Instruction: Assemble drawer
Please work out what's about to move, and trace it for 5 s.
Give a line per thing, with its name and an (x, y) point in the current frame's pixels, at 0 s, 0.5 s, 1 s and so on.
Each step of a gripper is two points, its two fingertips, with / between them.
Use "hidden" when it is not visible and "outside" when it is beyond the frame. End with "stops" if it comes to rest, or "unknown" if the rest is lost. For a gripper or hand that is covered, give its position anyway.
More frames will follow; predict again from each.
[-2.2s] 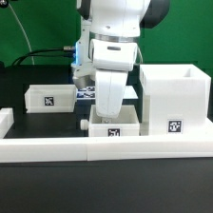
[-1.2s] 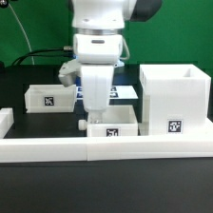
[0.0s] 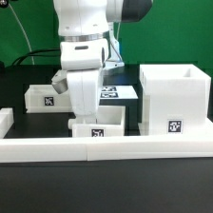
white drawer with round knob: (99, 125) (99, 125) (101, 125) (106, 124) (112, 123) (117, 123) (122, 122) (121, 122) (123, 122) (127, 122) (126, 122)
robot gripper: (91, 131)/(92, 128) (89, 131)/(90, 127) (93, 126)/(96, 114) (97, 124)/(99, 112) (102, 123)/(105, 111) (108, 123)/(109, 111) (112, 122)/(114, 111) (113, 122)/(114, 111) (114, 122)/(115, 111) stops

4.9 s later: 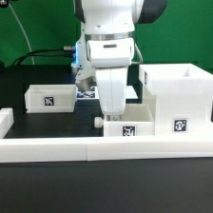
white drawer with round knob: (126, 122) (126, 122) (126, 122) (126, 122) (126, 122) (126, 122) (126, 122) (129, 122) (134, 122) (139, 121) (140, 121)
robot gripper: (115, 123)/(114, 111) (114, 122)/(113, 111) (114, 122)/(113, 111) (113, 122)/(112, 111) (112, 122)/(111, 111) (112, 123)/(111, 111) (113, 123)/(112, 111) (115, 123)/(113, 111) (120, 123)/(118, 111) (124, 120)/(122, 111) (128, 115)/(127, 111)

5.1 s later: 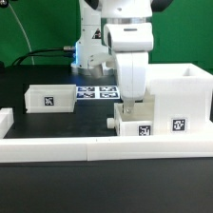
white drawer with round knob: (141, 121) (141, 121) (141, 121) (141, 121) (145, 121) (164, 121) (169, 120) stops
robot gripper: (128, 114)/(127, 111) (113, 97)/(113, 95) (101, 102)/(101, 100) (93, 120)/(93, 118) (105, 126)/(105, 123) (125, 126)/(124, 123) (120, 125)/(120, 122) (93, 110)/(98, 101) (67, 94)/(77, 80) (63, 93)/(78, 79) (52, 91)/(77, 78)

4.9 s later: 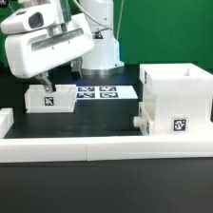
white drawer with round knob: (51, 98) (51, 98) (51, 98) (51, 98) (51, 98) (51, 98) (51, 98) (51, 98) (55, 99) (58, 97) (68, 90)
robot gripper: (53, 92)/(77, 79) (47, 87)/(79, 76) (46, 84)/(82, 76) (52, 87)/(85, 82) (55, 90)/(88, 86) (61, 93)/(93, 90) (63, 100)/(94, 97) (65, 101)/(90, 98) (76, 100)/(80, 100) (79, 97)/(83, 97) (90, 89)/(94, 89)

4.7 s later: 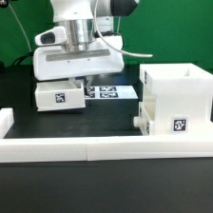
white drawer with round knob: (60, 95) (74, 87) (87, 84) (94, 86) (95, 89) (100, 90) (106, 92) (113, 94) (118, 96) (122, 98) (125, 99)
robot gripper: (82, 96)/(85, 95) (96, 85)/(100, 85) (111, 80)/(114, 79) (116, 82)/(119, 81) (111, 84)/(114, 83) (106, 86)/(108, 85) (104, 88)/(105, 86) (105, 91)/(105, 88) (105, 93)/(105, 91) (110, 94)/(110, 92) (113, 95)/(113, 93)

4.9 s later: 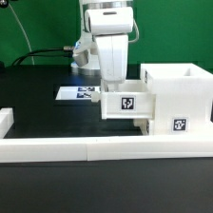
white drawer with round knob: (125, 99) (125, 99) (126, 100) (128, 101) (131, 101) (130, 102) (130, 102) (132, 102) stops
robot gripper: (113, 95)/(113, 93) (113, 95)/(113, 93) (114, 96)/(113, 93) (117, 97)/(116, 95) (120, 98)/(119, 96) (119, 99)/(119, 97) (119, 99)/(118, 97) (120, 99)/(119, 94) (120, 97)/(118, 89) (113, 86)/(111, 77) (97, 76)/(97, 68)

